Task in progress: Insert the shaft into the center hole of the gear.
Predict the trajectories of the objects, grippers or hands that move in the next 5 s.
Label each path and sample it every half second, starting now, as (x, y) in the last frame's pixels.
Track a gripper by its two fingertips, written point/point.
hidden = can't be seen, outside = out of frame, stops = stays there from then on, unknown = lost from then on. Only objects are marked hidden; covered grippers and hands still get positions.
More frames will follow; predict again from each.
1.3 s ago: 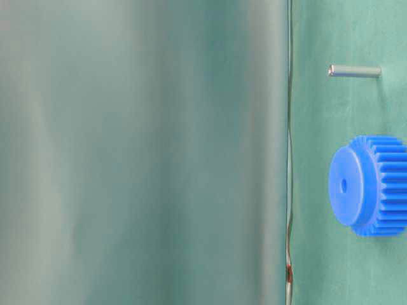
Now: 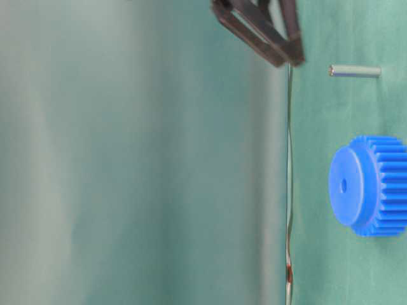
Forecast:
metal shaft: (355, 71) (355, 71) (354, 71) (311, 88) (293, 153) (292, 183) (311, 188) (318, 188) (333, 186) (347, 185) (359, 186)
black robot gripper: (298, 63)/(279, 64) (345, 76)/(323, 73) (334, 76)/(329, 75) (289, 91)/(285, 89) (271, 155)/(268, 154) (269, 186)/(266, 184) (288, 193)/(285, 191) (295, 193)/(292, 191) (310, 192)/(307, 189) (325, 189)/(321, 187) (340, 191)/(335, 189)

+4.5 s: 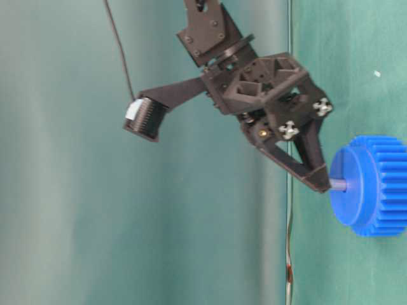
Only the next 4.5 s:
metal shaft: (347, 185) (359, 186) stops
black robot gripper: (324, 189)/(321, 187) (341, 191)/(336, 189) (292, 185)/(286, 182) (235, 146)/(229, 144) (164, 54)/(159, 55) (164, 38)/(160, 46) (164, 32)/(160, 42) stops

